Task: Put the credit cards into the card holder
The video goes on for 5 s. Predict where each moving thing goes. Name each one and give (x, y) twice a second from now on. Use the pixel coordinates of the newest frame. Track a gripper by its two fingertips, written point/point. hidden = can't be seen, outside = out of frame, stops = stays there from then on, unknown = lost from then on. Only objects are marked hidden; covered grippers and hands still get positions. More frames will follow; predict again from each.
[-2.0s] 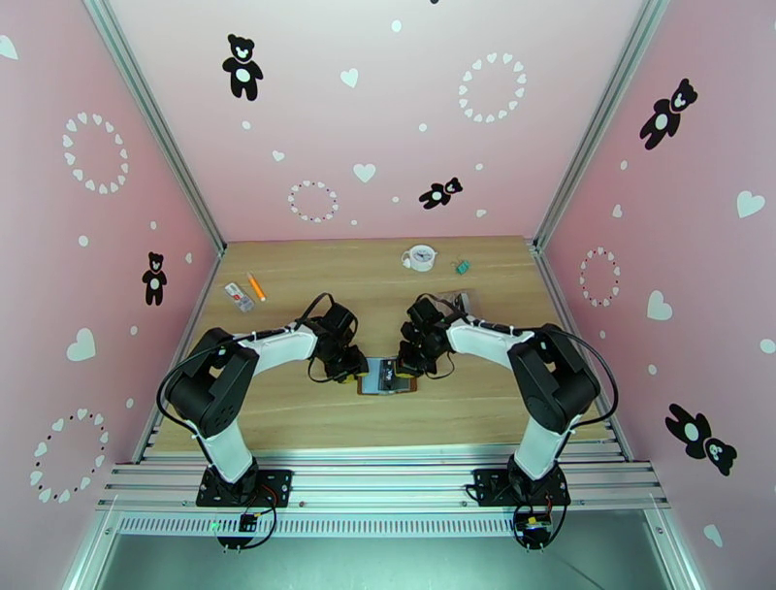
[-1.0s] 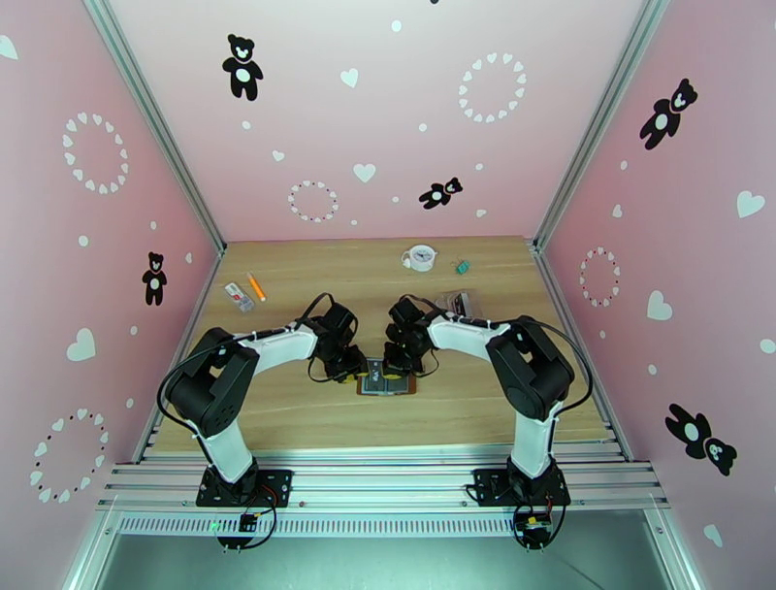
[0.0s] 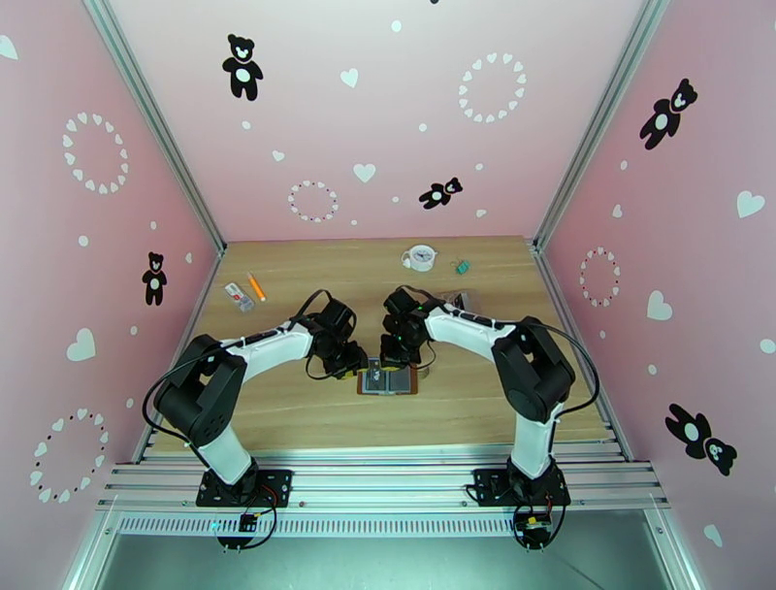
black credit card: (375, 375) (375, 375) (375, 376) (375, 376) (375, 376) (375, 376) (375, 376) (376, 375) (378, 374) (387, 373) (396, 373)
left gripper: (360, 375)/(364, 368) (361, 375)/(365, 367) (362, 373)/(367, 365) (364, 373)/(369, 365) (367, 373)/(372, 366) (369, 376)/(373, 369) (369, 375)/(373, 369) (370, 374)/(373, 369) (372, 371)/(376, 367) (382, 368)/(386, 363) (394, 369)/(398, 364)
right gripper: (381, 373)/(387, 370) (383, 376)/(388, 374) (384, 378)/(389, 376) (384, 379)/(389, 376) (384, 379)/(389, 376) (384, 379)/(389, 376) (384, 379)/(389, 376) (384, 379)/(389, 376) (386, 376)/(390, 374) (395, 373)/(400, 370) (410, 374)/(415, 371)

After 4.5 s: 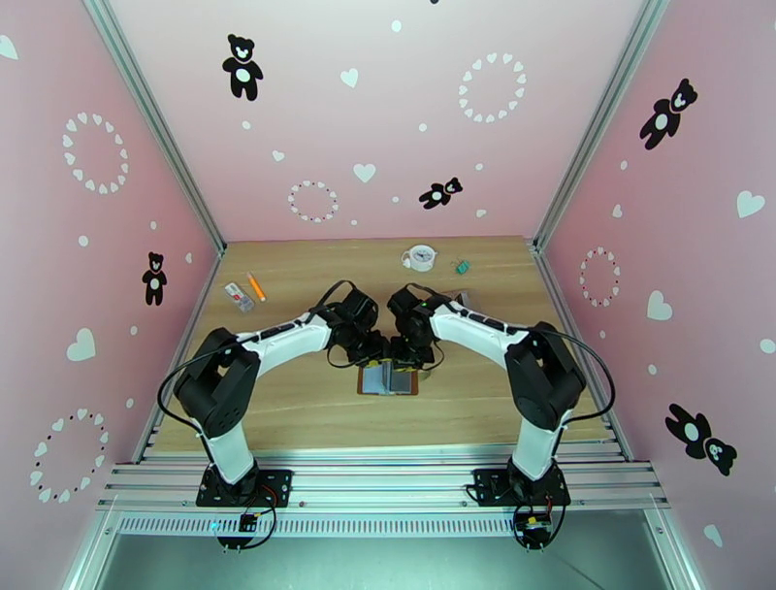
black credit card: (387, 373) (396, 373) (401, 374) stops
right gripper: (395, 373)/(400, 370) (410, 374)/(415, 371) (428, 347)/(436, 346) (445, 320)/(455, 320) (453, 307)/(464, 307) stops

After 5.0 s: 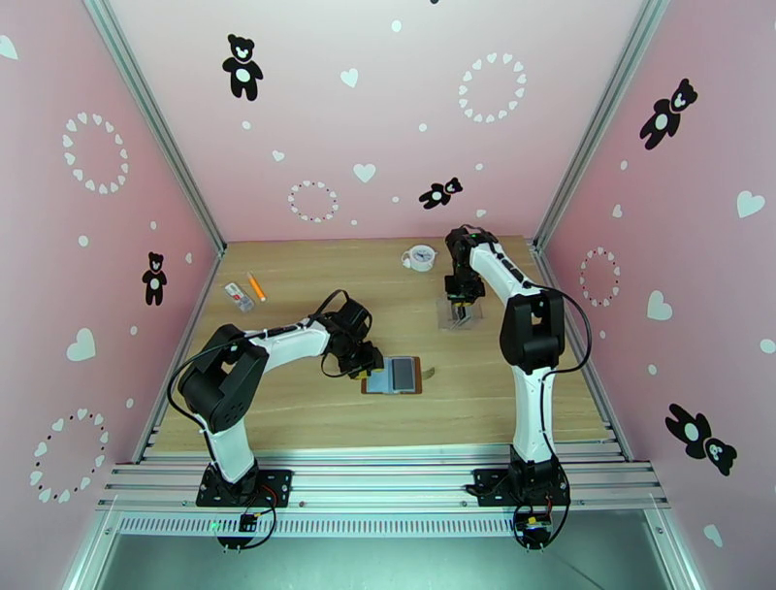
black credit card: (461, 306) (460, 306) (460, 306) (453, 303) (430, 335) (401, 373) (395, 374) stops
right gripper: (458, 307)/(463, 307) (458, 306)/(462, 306) (457, 305)/(461, 305) (453, 297)/(457, 297) (432, 329)/(434, 328) (405, 370)/(405, 367) (399, 371)/(399, 368) stops

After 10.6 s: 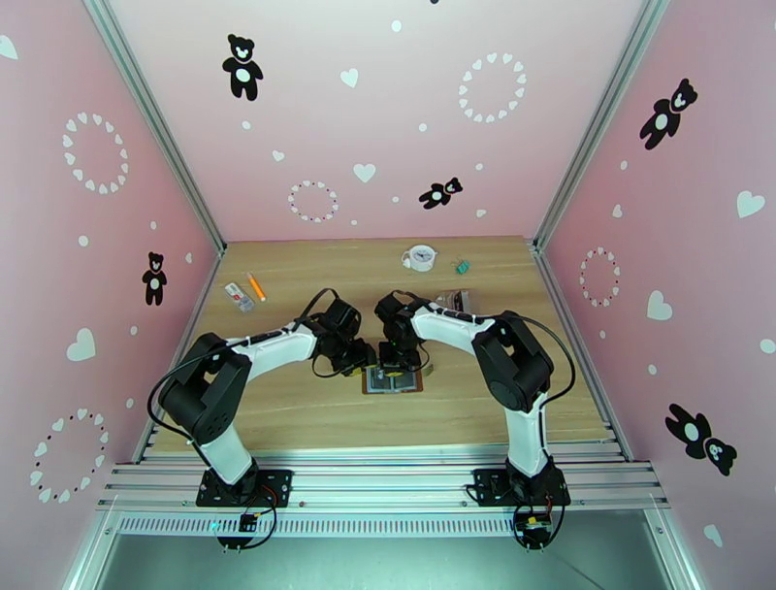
black credit card: (380, 375) (380, 375) (380, 375) (381, 374) (388, 372) (404, 373) stops
left gripper: (366, 374)/(371, 365) (368, 375)/(373, 368) (371, 376)/(374, 370) (373, 375)/(377, 370) (382, 371)/(386, 366) (403, 368)/(406, 363) (388, 372)/(392, 367) (373, 377)/(377, 371) (367, 379)/(371, 373) stops
right gripper: (388, 376)/(393, 375) (388, 376)/(393, 375) (388, 376)/(393, 375) (389, 375)/(394, 374) (399, 368)/(404, 367) (428, 365)/(434, 364) (438, 339)/(446, 338) (448, 313)/(458, 313) (454, 304)/(465, 303) stops

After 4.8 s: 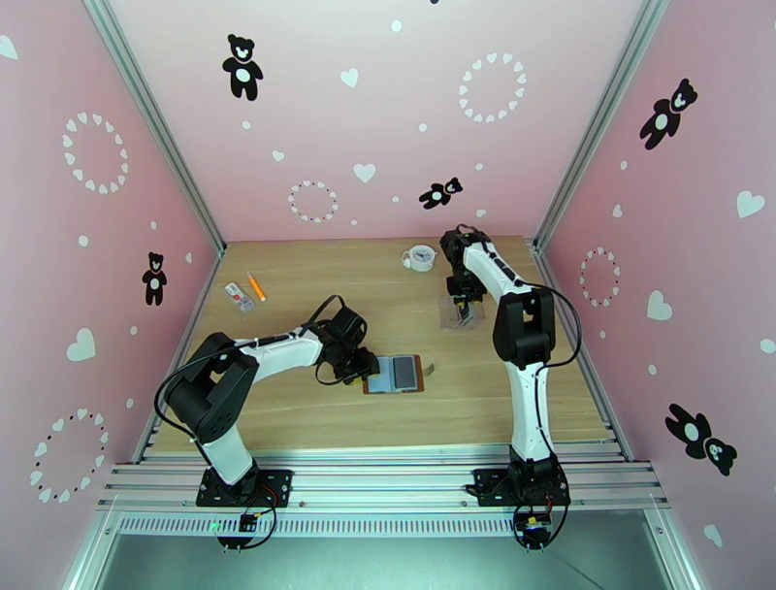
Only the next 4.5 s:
dark gray credit card: (467, 307) (467, 307) (467, 307) (467, 307) (467, 307) (465, 307) (464, 307) (463, 304) (448, 316) (404, 365)
right gripper: (458, 307)/(468, 306) (460, 306)/(469, 305) (461, 305)/(469, 305) (461, 306)/(468, 306) (463, 307)/(468, 307) (462, 306)/(466, 306) (462, 306)/(466, 306) (461, 298)/(464, 298) (448, 307)/(451, 306) (406, 361)/(407, 357)

